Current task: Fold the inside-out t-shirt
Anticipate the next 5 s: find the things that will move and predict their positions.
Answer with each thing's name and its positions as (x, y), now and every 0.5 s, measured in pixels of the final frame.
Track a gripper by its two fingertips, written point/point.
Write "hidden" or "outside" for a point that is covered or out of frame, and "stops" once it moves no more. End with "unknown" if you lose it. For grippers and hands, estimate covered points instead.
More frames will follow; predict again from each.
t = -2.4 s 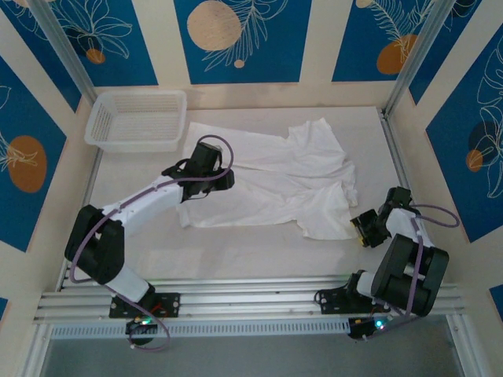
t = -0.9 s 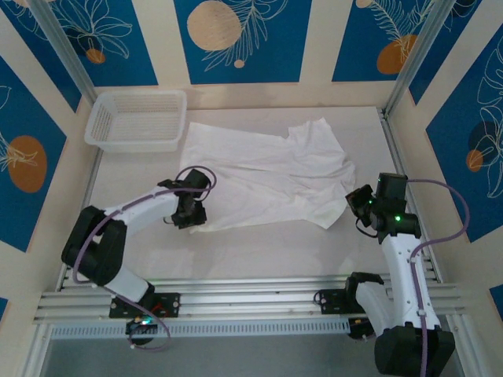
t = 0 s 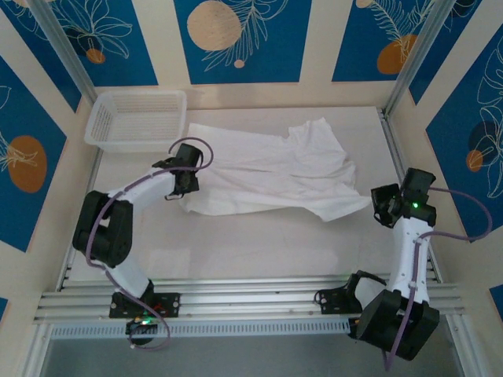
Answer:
white t-shirt: (273, 171) (272, 173) (272, 173) (272, 158) (271, 134) (290, 142) (273, 132) (293, 101) (321, 91) (284, 153) (271, 165)
robot's left gripper: (180, 185)/(184, 185) (186, 193)/(193, 193) (195, 199)/(202, 200) (194, 203)/(194, 203) (156, 105)/(156, 105) (111, 58)/(111, 58) (117, 33)/(117, 33) (151, 8)/(151, 8) (193, 94)/(193, 94) (196, 173)/(196, 173) (174, 190)/(174, 190)
robot's right gripper: (376, 199)/(376, 199) (365, 194)/(365, 194) (364, 193)/(364, 194) (362, 192)/(363, 192) (398, 115)/(398, 116) (469, 38)/(469, 39) outside outside (386, 19)/(386, 20) (326, 191)/(326, 191) (347, 215)/(347, 215)

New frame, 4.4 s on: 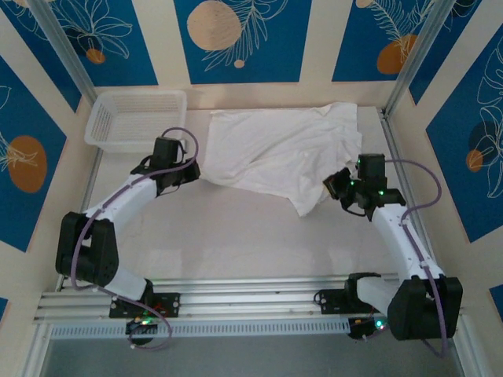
white t-shirt: (286, 151) (274, 163) (269, 174) (268, 176) (268, 176) (268, 176) (270, 177) stops
robot's left gripper: (198, 171)/(198, 171) (179, 190)/(179, 190) (159, 205)/(167, 201) (196, 182)/(202, 180) (303, 215)/(316, 227) (318, 225)/(318, 225) (299, 220)/(307, 232) (222, 185)/(230, 186) (188, 209)/(195, 206) (183, 200)/(196, 195) (175, 211)/(189, 207)
robot's right gripper: (325, 182)/(325, 183) (341, 210)/(342, 211) (351, 236)/(354, 250) (342, 209)/(343, 210) (339, 211)/(343, 221) (348, 204)/(351, 216) (360, 197)/(361, 204) (344, 222)/(344, 222) (361, 225)/(361, 226) (362, 219)/(364, 229) (357, 227)/(360, 236)

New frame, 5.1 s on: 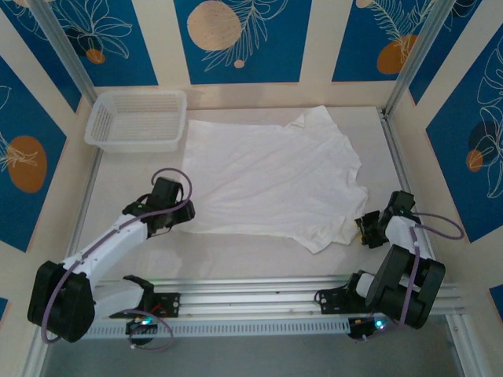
white t-shirt: (273, 180) (273, 180) (273, 180) (273, 180) (273, 180) (273, 180) (273, 181) (272, 181) (274, 171) (275, 167) (275, 166)
robot's left gripper: (174, 214)/(188, 210) (161, 221)/(175, 215) (169, 227)/(180, 221) (168, 239)/(175, 234) (172, 232)/(176, 229) (170, 234)/(177, 229) (171, 233)/(171, 233) (168, 229)/(168, 229) (170, 198)/(170, 198) (171, 183)/(171, 183) (176, 179)/(176, 179)
robot's right gripper: (358, 226)/(361, 235) (361, 228)/(361, 228) (364, 221)/(365, 222) (364, 221)/(365, 222) (364, 221)/(365, 222) (364, 221)/(365, 222) (365, 222)/(365, 223) (365, 227)/(365, 227) (369, 202)/(369, 202) (367, 188)/(367, 189) (368, 178)/(368, 179)

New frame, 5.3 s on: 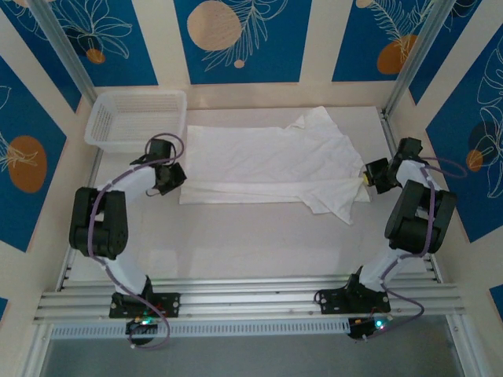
white t-shirt: (276, 164) (276, 164) (276, 164) (276, 163) (275, 163) (275, 162) (274, 162) (274, 162) (274, 164) (271, 176) (269, 188)
robot's left gripper: (178, 182)/(178, 182) (173, 171)/(180, 167) (205, 189)/(215, 188) (204, 190)/(214, 190) (204, 192)/(214, 191) (204, 196)/(215, 195) (205, 193)/(205, 193) (207, 188)/(207, 188) (204, 189)/(204, 189) (196, 199)/(196, 199) (189, 227)/(189, 227)
robot's right gripper: (366, 177)/(366, 178) (367, 175)/(371, 185) (345, 215)/(350, 226) (346, 207)/(346, 207) (344, 160)/(344, 161) (345, 144)/(348, 155) (324, 176)/(324, 177) (313, 153)/(313, 153) (342, 168)/(343, 169) (352, 194)/(352, 194) (356, 224)/(357, 224)

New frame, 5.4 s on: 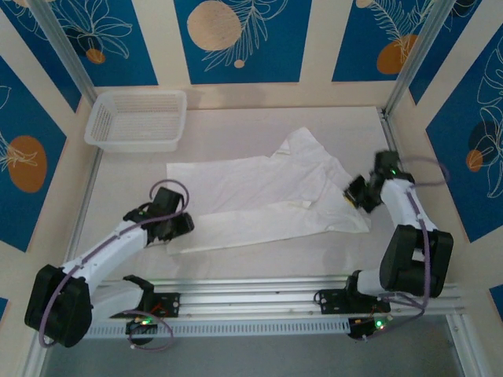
robot's left gripper: (176, 230)/(188, 225) (177, 201)/(192, 197) (174, 200)/(190, 196) (175, 193)/(191, 188) (164, 179)/(179, 173) (161, 171)/(175, 166) (164, 162)/(174, 157) (164, 167)/(174, 163) (166, 162)/(175, 157) (166, 162)/(179, 156) (168, 172)/(180, 164)
robot's right gripper: (347, 198)/(349, 200) (325, 150)/(336, 152) (322, 154)/(336, 157) (329, 155)/(329, 155) (332, 147)/(333, 147) (330, 151)/(331, 151) (330, 151)/(331, 151) (330, 150)/(330, 150) stops

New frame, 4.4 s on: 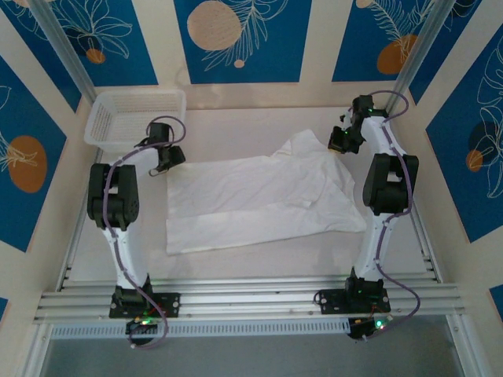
white t-shirt: (267, 197) (267, 197) (267, 197) (267, 197) (267, 197) (268, 197) (270, 197) (271, 199) (272, 204) (274, 206) (276, 208)
robot's left gripper: (167, 163)/(179, 158) (168, 167)/(180, 160) (165, 168)/(176, 159) (168, 163)/(173, 159) (170, 162)/(170, 162) (168, 168)/(168, 168) (167, 160)/(167, 160) (169, 169)/(169, 169) (169, 182)/(169, 182) (168, 213)/(168, 213) (162, 203)/(171, 196)
robot's right gripper: (331, 149)/(331, 149) (331, 147)/(332, 147) (331, 147)/(331, 147) (331, 147)/(331, 147) (331, 147)/(331, 147) (336, 143)/(336, 143) (344, 144)/(344, 145) (349, 161)/(349, 161) (355, 156)/(356, 156) (356, 188)/(356, 189) (348, 159)/(358, 171)

